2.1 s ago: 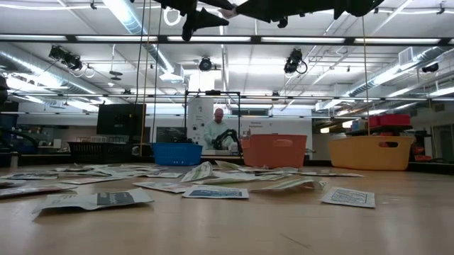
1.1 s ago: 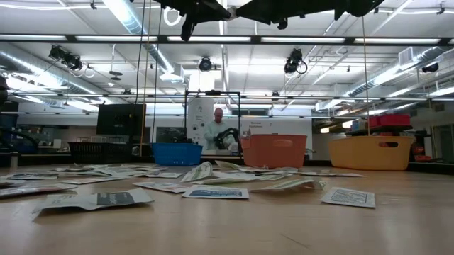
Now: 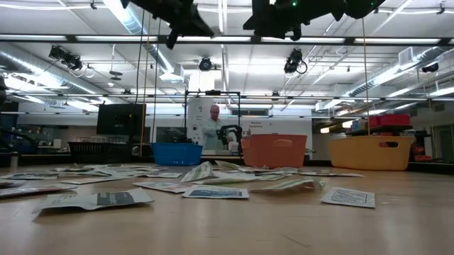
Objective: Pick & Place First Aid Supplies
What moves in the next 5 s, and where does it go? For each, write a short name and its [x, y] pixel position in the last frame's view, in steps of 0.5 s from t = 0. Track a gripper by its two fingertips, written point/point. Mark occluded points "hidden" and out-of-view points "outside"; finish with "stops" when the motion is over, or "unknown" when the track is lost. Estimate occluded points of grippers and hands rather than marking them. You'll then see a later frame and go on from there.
small white and red packet: [214, 32] [194, 76] [184, 125] hidden hidden hidden hidden hidden hidden hidden hidden
robot's left gripper: [212, 38]/[212, 37] [192, 80]/[192, 79] [183, 125]/[183, 125] [179, 136]/[187, 134] [178, 126]/[194, 119] [203, 63]/[212, 48] [217, 14]/outside [220, 5]/outside [220, 4]/outside [220, 8]/outside [220, 9]/outside
robot's right gripper: [243, 27]/[253, 32] [241, 28]/[249, 34] [241, 29]/[249, 34] [241, 32]/[249, 37] [239, 42]/[246, 47] [250, 71]/[254, 77] [292, 99]/[288, 105] [333, 124]/[323, 134] [325, 143]/[326, 148] [320, 159]/[320, 159] [321, 164]/[321, 163]

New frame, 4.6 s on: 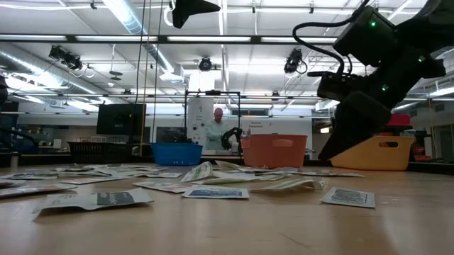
small white packet: [316, 174] [316, 174] [316, 174] [316, 173] [314, 172] [313, 172] [308, 164] [301, 147] [290, 108] [280, 82] [273, 77]
robot's left gripper: [220, 8]/outside [220, 9]/outside [219, 10]/outside [219, 12]/outside [219, 12]/outside [219, 11]/outside [219, 11]/outside [219, 11]/outside [221, 6]/outside [218, 15]/outside [216, 18]/outside
robot's right gripper: [319, 159]/[319, 159] [319, 163]/[319, 162] [314, 169]/[312, 168] [316, 178]/[314, 176] [318, 180]/[317, 179] [311, 174]/[311, 174] [311, 173]/[311, 173] [303, 148]/[303, 149] [291, 105]/[291, 106] [269, 69]/[270, 70] [271, 76]/[273, 77]

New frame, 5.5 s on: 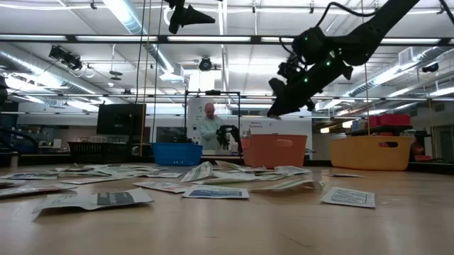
small white and blue packet: [343, 175] [343, 175] [343, 175] [343, 175] [343, 175] [343, 175] [340, 175] [338, 175] [335, 175] [329, 173] [326, 171]
robot's right gripper: [267, 115]/[268, 115] [266, 123]/[268, 124] [262, 122]/[269, 124] [263, 89]/[264, 96] [323, 97]/[312, 107] [340, 133]/[325, 137] [343, 157]/[329, 157] [345, 173]/[331, 170] [344, 183]/[334, 181] [339, 182]/[336, 181] [327, 170]/[325, 170]

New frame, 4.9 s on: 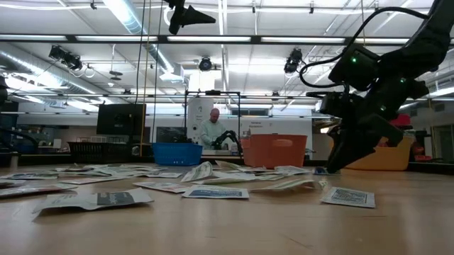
small white and blue packet: [326, 171] [324, 171] [314, 155] [299, 130] [270, 66] [260, 30] [257, 7] [257, 4] [258, 11] [258, 14] [257, 15]
large white paper pouch: [292, 170] [291, 170] [285, 162] [281, 158] [283, 168] stops
robot's left gripper: [215, 20]/outside [216, 20]/outside [216, 20]/outside [215, 20]/outside [215, 20]/outside [216, 19]/outside outside [229, 5]/outside [240, 21]/outside [245, 23]/outside [250, 20]/[256, 1]
robot's right gripper: [328, 172]/[326, 172] [326, 169]/[325, 169] [331, 173]/[331, 173] [298, 129]/[298, 129] [269, 64]/[269, 64] [261, 22]/[261, 22] [259, 3]/[259, 3] outside [264, 12]/[264, 12] stops

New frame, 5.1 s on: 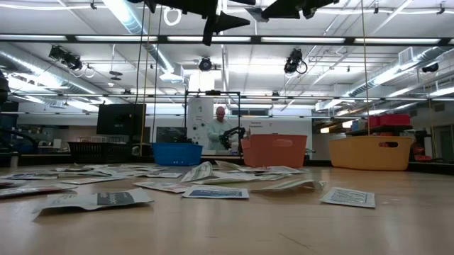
small white and blue packet: [257, 15] [258, 16] [258, 16] [258, 13] [259, 8] [256, 5] [229, 29] [198, 59] [176, 58] [139, 44] [117, 50]
robot's left gripper: [250, 20]/[255, 2] [251, 17]/[254, 8] [252, 13]/[252, 13] [252, 13]/[252, 13] [253, 5]/[253, 5] outside [231, 16]/[231, 16] [192, 59]/[192, 58] [175, 54]/[175, 54] [129, 33]/[129, 33] [122, 44]/[122, 44]
robot's right gripper: [262, 15]/[262, 15] [262, 15]/[262, 15] [262, 15]/[263, 15] [260, 12]/[265, 16] [257, 5]/[263, 18] stops

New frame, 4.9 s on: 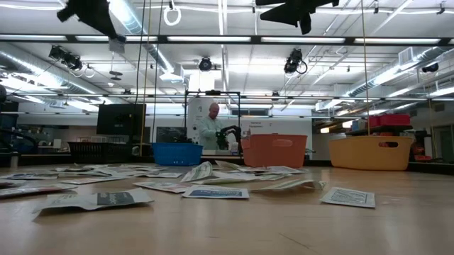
small white and blue packet: [117, 45] [118, 72] [110, 91] [102, 107] [96, 116] [91, 122] [96, 126] hidden hidden hidden hidden
robot's left gripper: [117, 39]/[117, 39] [117, 68]/[117, 68] [110, 84]/[110, 84] [101, 104]/[101, 104] [98, 108]/[98, 108] [92, 117]/[92, 117] [95, 123]/[95, 123] [94, 122]/[96, 123] [88, 121]/[99, 125] [95, 108]/[106, 111] [122, 92]/[132, 89]
robot's right gripper: [257, 3]/[261, 16] [257, 2]/[261, 16] [257, 2]/[261, 17] [257, 2]/[261, 17] [257, 3]/[261, 18] [257, 4]/[262, 18] [257, 4]/[262, 18] [257, 4]/[262, 18] [257, 4]/[262, 18] [257, 6]/[262, 20] [261, 22]/[266, 34]

